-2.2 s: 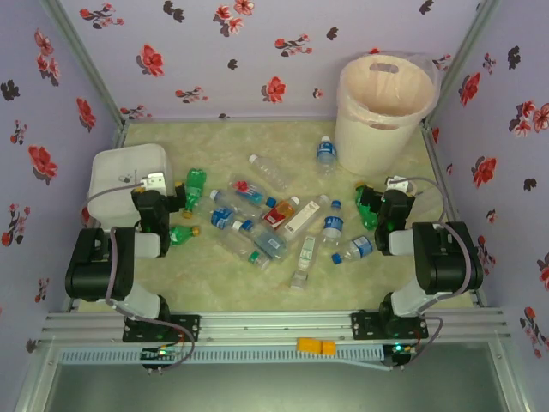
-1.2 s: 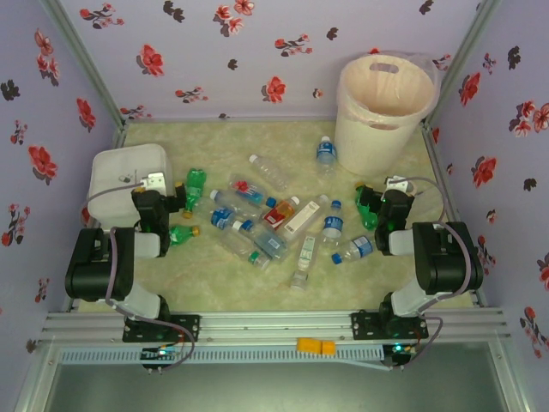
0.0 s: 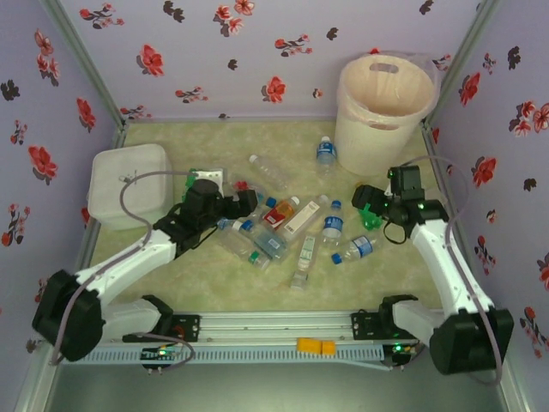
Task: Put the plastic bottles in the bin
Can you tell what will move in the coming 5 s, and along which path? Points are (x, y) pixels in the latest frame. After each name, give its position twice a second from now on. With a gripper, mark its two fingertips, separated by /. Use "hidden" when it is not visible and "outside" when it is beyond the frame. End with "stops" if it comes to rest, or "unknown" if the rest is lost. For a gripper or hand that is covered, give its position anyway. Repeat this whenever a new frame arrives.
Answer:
green bottle with yellow cap: (367, 207) (367, 207) (365, 200) (355, 166) (345, 132) (342, 103) (366, 97) (380, 93) hidden hidden hidden
robot's left gripper: (226, 194)/(253, 190) (235, 196)/(261, 192) (217, 199)/(242, 190) (217, 191)/(239, 179) (221, 185)/(241, 172) (219, 189)/(241, 180) (216, 197)/(238, 188) (205, 197)/(228, 188) (182, 198)/(208, 187) (160, 234)/(179, 211) (158, 262)/(165, 230)
robot's right gripper: (362, 195)/(392, 205) (361, 195)/(389, 200) (357, 204)/(380, 207) (358, 200)/(374, 202) (327, 165)/(342, 167) (347, 81)/(364, 85) (382, 67)/(399, 74) (376, 74)/(405, 86) (345, 112)/(376, 120) (293, 178)/(321, 178) (276, 201)/(303, 197)

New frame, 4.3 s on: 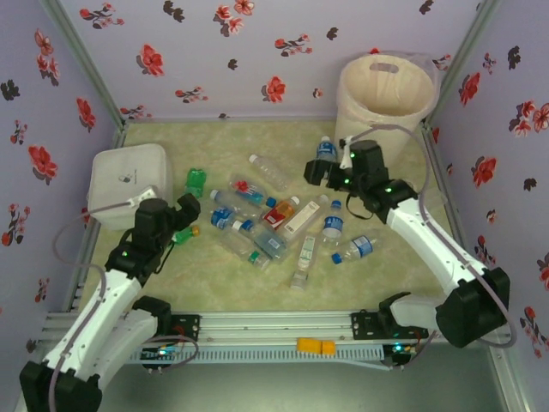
green bottle with yellow cap: (174, 235) (175, 236) (175, 236) (176, 237) (187, 219) (198, 201) (221, 193) (251, 191) (265, 182) (315, 139) (381, 57)
robot's left gripper: (164, 214)/(188, 196) (158, 255)/(168, 225) (156, 265)/(156, 233) (161, 257)/(160, 229) (158, 251)/(158, 234) (167, 201)/(175, 186) (224, 174)/(235, 164) (247, 176)/(256, 167) (239, 177)/(256, 161) (194, 191)/(214, 174) (206, 210)/(228, 196)
robot's right gripper: (310, 165)/(338, 169) (281, 196)/(308, 193) (274, 203)/(302, 198) (275, 205)/(302, 199) (273, 207)/(300, 201) (254, 193)/(278, 181) (244, 196)/(264, 184) (243, 198)/(260, 189) (251, 195)/(263, 190) (307, 137)/(324, 136) (373, 55)/(393, 61)

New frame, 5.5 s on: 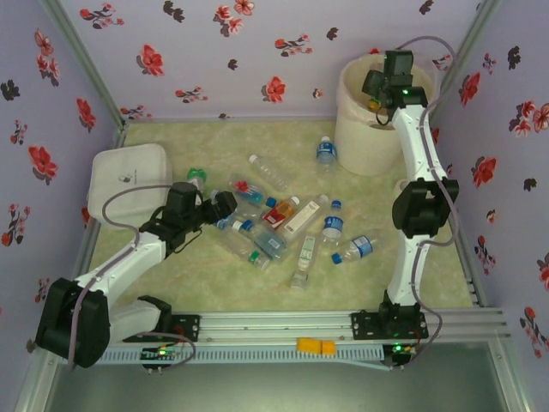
green bottle with yellow cap: (193, 191) (193, 191) (193, 191) (193, 191) (196, 191) (196, 191) (200, 180) (215, 168) (243, 178) (271, 188) (270, 190)
robot's left gripper: (210, 209)/(233, 197) (205, 203)/(229, 192) (173, 203)/(199, 189) (176, 189)/(203, 181) (183, 193)/(206, 188) (186, 193)/(204, 189) (183, 184)/(202, 180) (212, 167)/(227, 162) (254, 176)/(268, 173) (265, 185)/(280, 190) (267, 189)/(281, 196)
robot's right gripper: (375, 77)/(397, 84) (372, 74)/(403, 84) (322, 127)/(355, 129) (299, 179)/(328, 181) (297, 176)/(327, 178) (303, 174)/(333, 176) (304, 172)/(335, 174) (280, 168)/(305, 164) (266, 177)/(290, 170) (274, 171)/(294, 168) (271, 170)/(283, 169)

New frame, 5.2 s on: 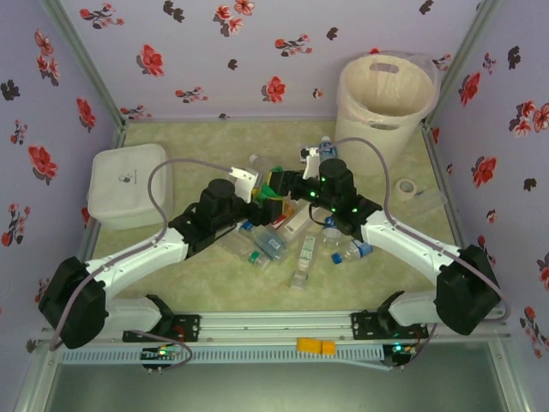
green bottle with yellow cap: (270, 191) (299, 153) (353, 102) (381, 85) hidden hidden hidden hidden hidden hidden hidden
blue-label bottle with blue cap: (359, 248) (359, 248) (359, 248) (359, 248) (359, 248) (359, 248) (359, 248) (359, 248) (364, 241) (368, 224) (372, 166)
robot's left gripper: (263, 188)/(283, 197) (235, 189)/(262, 195) (191, 204)/(217, 196) (192, 204)/(217, 196) (190, 205)/(215, 197) (199, 202)/(224, 196) (225, 201)/(249, 196) (221, 200)/(246, 194) (218, 197)/(243, 190) (209, 184)/(233, 172) (213, 174)/(239, 163)
robot's right gripper: (271, 170)/(283, 169) (301, 130)/(315, 131) (388, 37)/(406, 43) (387, 67)/(403, 75) (382, 67)/(413, 80) (364, 131)/(398, 140) (364, 220)/(392, 237) (355, 230)/(377, 249) (357, 231)/(370, 242) (366, 214)/(378, 223) (362, 150)/(377, 156)

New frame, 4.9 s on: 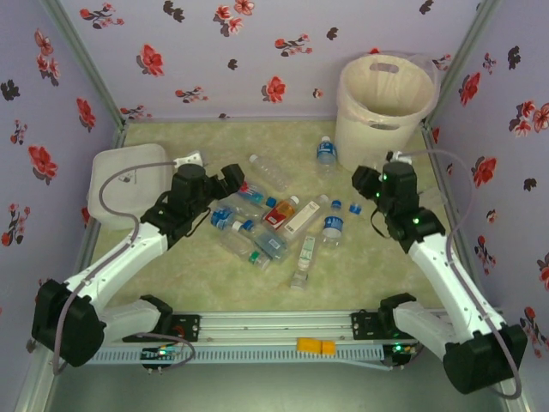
blue-label bottle with blue cap: (369, 183) (382, 104) (386, 70) (377, 88) hidden hidden hidden hidden hidden hidden hidden
robot's left gripper: (212, 178)/(236, 166) (217, 182)/(244, 173) (208, 191)/(235, 185) (206, 192)/(233, 185) (205, 194)/(231, 186) (208, 199)/(234, 191) (205, 211)/(230, 201) (207, 208)/(231, 198) (206, 209)/(230, 198) (202, 207)/(226, 196) (185, 213)/(209, 199)
robot's right gripper: (363, 166)/(378, 172) (385, 81)/(401, 87) (385, 49)/(399, 57) (374, 58)/(400, 74) (360, 70)/(392, 82) (320, 152)/(351, 155) (308, 159)/(336, 158) (312, 161)/(339, 156) (311, 167)/(334, 163) (314, 166)/(328, 164) (308, 157)/(323, 155)

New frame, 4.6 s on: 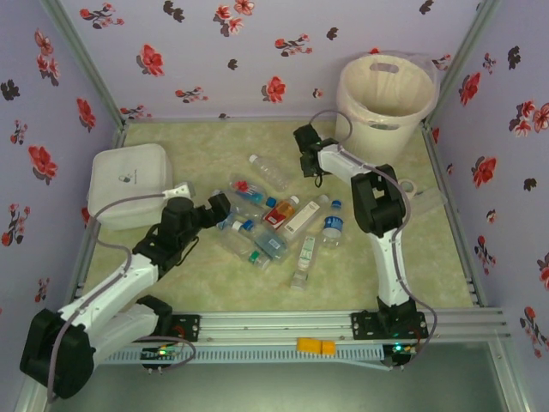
blue-label bottle with white cap: hidden hidden hidden (397, 58) (383, 79) hidden hidden hidden hidden hidden hidden
clear bottle with green neck band: (243, 248) (243, 248) (243, 248) (243, 248) (243, 248) (243, 248) (243, 248) (243, 248) (244, 246) (240, 239) (246, 219)
robot's left gripper: (198, 206)/(222, 194) (184, 214)/(207, 199) (196, 198)/(219, 184) (195, 211)/(217, 197) (195, 212)/(217, 198) (203, 200)/(227, 187) (223, 222)/(249, 209) (214, 255)/(236, 235) (226, 249)/(248, 229) (228, 242)/(239, 231) (233, 203)/(245, 196)
robot's right gripper: (313, 167)/(327, 165) (307, 150)/(322, 149) (356, 81)/(373, 84) (379, 71)/(393, 78) (370, 72)/(398, 86) (364, 87)/(397, 99) (346, 154)/(374, 164) (346, 172)/(370, 184) (344, 173)/(369, 184) (335, 180)/(359, 188) (320, 184)/(341, 184)

